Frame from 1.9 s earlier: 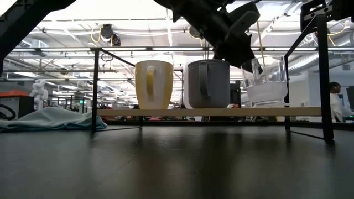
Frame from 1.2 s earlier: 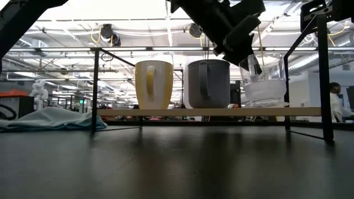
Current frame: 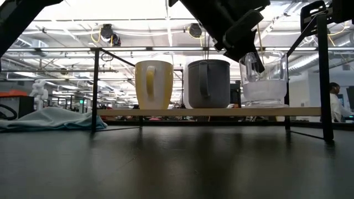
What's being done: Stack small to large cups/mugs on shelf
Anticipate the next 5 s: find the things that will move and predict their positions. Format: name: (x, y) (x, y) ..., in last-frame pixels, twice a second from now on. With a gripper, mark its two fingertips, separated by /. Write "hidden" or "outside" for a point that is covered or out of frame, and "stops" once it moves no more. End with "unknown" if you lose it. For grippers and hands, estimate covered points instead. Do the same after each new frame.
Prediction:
clear footed mug: (264, 79) (268, 79) (266, 79) (285, 87) (285, 87) (280, 76) (271, 57) (258, 48) (238, 44) (217, 53) (196, 82)
gray mug: (209, 84) (209, 84) (209, 84) (192, 85) (192, 85) (191, 85) (189, 85) stops
left gripper: (264, 71)/(250, 69) (268, 72)/(254, 68) (269, 74)/(257, 69) (261, 102)/(258, 98) (264, 95)/(261, 92) (260, 81)/(256, 78) (250, 61)/(246, 59) (238, 51)/(234, 49) (222, 47)/(219, 45) (206, 54)/(203, 52) (190, 77)/(187, 75)

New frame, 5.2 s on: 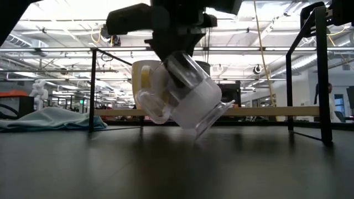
clear footed mug: (187, 93) (186, 85) (166, 81) (159, 95) (165, 95) (188, 90) (191, 97) (185, 99) (183, 105) (180, 111) (180, 111)
left gripper: (184, 87)/(180, 85) (191, 63)/(188, 76) (178, 62)/(187, 57) (173, 81)/(176, 74) (178, 82)/(184, 73) (209, 71)/(213, 65) (217, 76)/(223, 72) (214, 102)/(240, 90) (209, 66)/(227, 52) (204, 30)/(215, 14) outside

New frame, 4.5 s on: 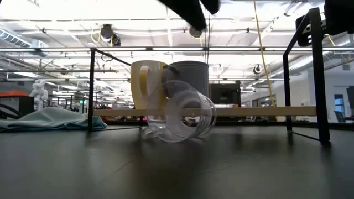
right gripper: outside outside outside outside outside outside (138, 0)/(139, 8) (145, 11)/(165, 62) (157, 45)/(177, 75) (165, 59)/(187, 80) (173, 68)/(196, 84)

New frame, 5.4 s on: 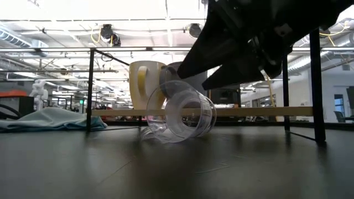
clear footed mug: (180, 111) (163, 112) (156, 112) (149, 90) (142, 69) (136, 47) (252, 61) (293, 64) (310, 67) (317, 75) (318, 81)
right gripper: (179, 75)/(204, 86) (176, 107)/(202, 112) (174, 102)/(202, 109) (177, 83)/(197, 89) (179, 64)/(191, 69) (181, 45)/(186, 49) (269, 42)/(274, 40) (300, 50)/(305, 48) (308, 44)/(313, 43) (309, 50)/(316, 49) (309, 56)/(317, 54)

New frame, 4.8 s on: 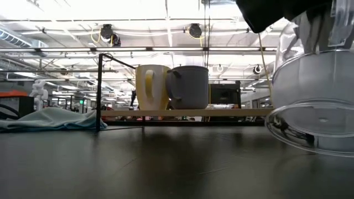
clear footed mug: (321, 80) (311, 80) (299, 77) (277, 92) (273, 96) stops
right gripper: (310, 54)/(318, 53) (305, 56)/(313, 55) (299, 56)/(307, 55) (284, 62)/(298, 57) (285, 37)/(298, 30) outside outside outside outside outside outside

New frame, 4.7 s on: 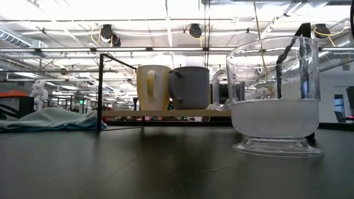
right gripper: outside outside outside outside outside outside outside outside outside (260, 0)/(262, 3) (257, 0)/(254, 27)

